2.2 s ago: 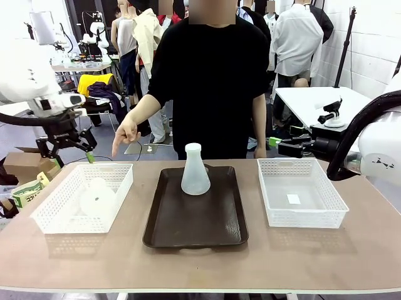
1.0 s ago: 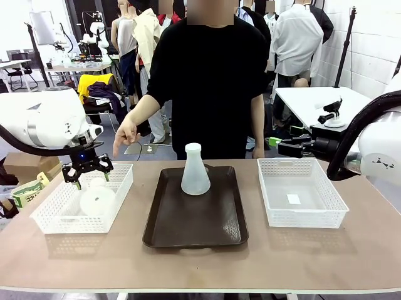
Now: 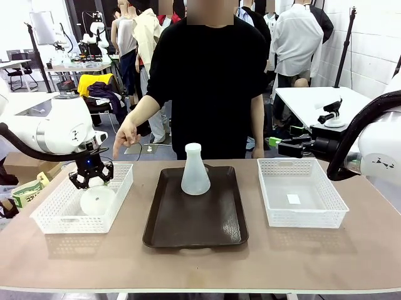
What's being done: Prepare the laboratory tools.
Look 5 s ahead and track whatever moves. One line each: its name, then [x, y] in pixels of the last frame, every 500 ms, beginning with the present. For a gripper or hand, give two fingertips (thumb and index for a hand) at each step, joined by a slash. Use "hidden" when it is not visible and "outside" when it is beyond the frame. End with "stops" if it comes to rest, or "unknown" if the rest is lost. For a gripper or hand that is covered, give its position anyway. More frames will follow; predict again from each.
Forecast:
translucent white conical flask: [98, 197] [98, 197] [99, 197] [99, 197] [98, 194] [91, 184] [81, 170] [78, 166] [77, 166] [77, 166] [90, 159]
hand on the left: [133, 143]/[114, 158] [140, 141]/[125, 150] [148, 139]/[137, 143] [162, 149]/[155, 152] [172, 158]/[166, 162] [173, 159]/[168, 164] [180, 158]/[174, 162] [183, 157]/[176, 161] [181, 158]/[175, 162] [175, 159]/[169, 163] [169, 159]/[163, 163]
hand on the right: [252, 157]/[257, 162] [252, 157]/[257, 162] [252, 157]/[257, 162] [252, 157]/[257, 162] [253, 157]/[257, 162] [251, 146]/[253, 150] [236, 131]/[234, 140] [221, 144]/[219, 162] [218, 152]/[217, 173] stops
robot's left gripper: [107, 190]/[91, 195] [106, 191]/[92, 195] [106, 191]/[92, 195] [106, 191]/[92, 195] [106, 191]/[92, 195] [100, 173]/[85, 178] [95, 159]/[79, 163] [92, 156]/[76, 161] [93, 156]/[77, 161] [93, 155]/[77, 160] [101, 150]/[85, 154]

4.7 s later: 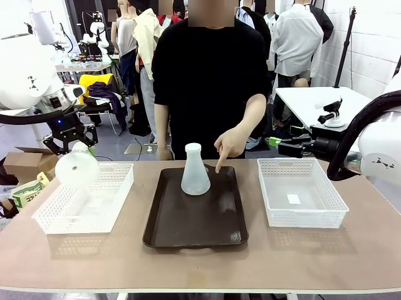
translucent white conical flask: [77, 166] [99, 154] [141, 142] [166, 136] [177, 147] [187, 158] [199, 171] [199, 184] [201, 192] [202, 194] [199, 198]
hand on the left: [172, 159]/[166, 164] [167, 159]/[161, 163] [166, 159]/[160, 163] [164, 159]/[158, 163] [163, 159]/[158, 163] [163, 159]/[157, 163] outside outside outside outside outside
hand on the right: [218, 151]/[217, 172] [217, 154]/[216, 175] [217, 152]/[216, 172] [217, 151]/[216, 170] [217, 152]/[217, 171] [216, 154]/[218, 173] [218, 154]/[221, 174] [216, 152]/[217, 172] [221, 145]/[223, 160] [231, 142]/[236, 144] [241, 158]/[246, 163]
robot's left gripper: [93, 156]/[77, 161] [120, 139]/[105, 144] [168, 121]/[157, 126] [189, 115]/[183, 116] [188, 115]/[182, 117] [205, 135]/[201, 134] [218, 149]/[218, 141] [217, 167]/[216, 158] [217, 174]/[216, 166] [216, 176]/[213, 168] [215, 179]/[211, 171]

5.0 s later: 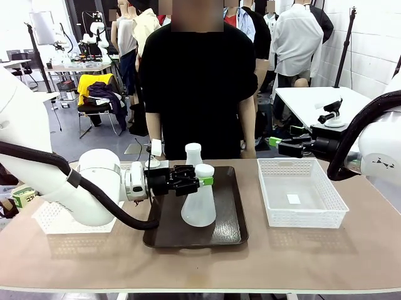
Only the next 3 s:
robot's left gripper: [215, 179]/[211, 171] [210, 189]/[205, 174] [200, 193]/[196, 178] stops

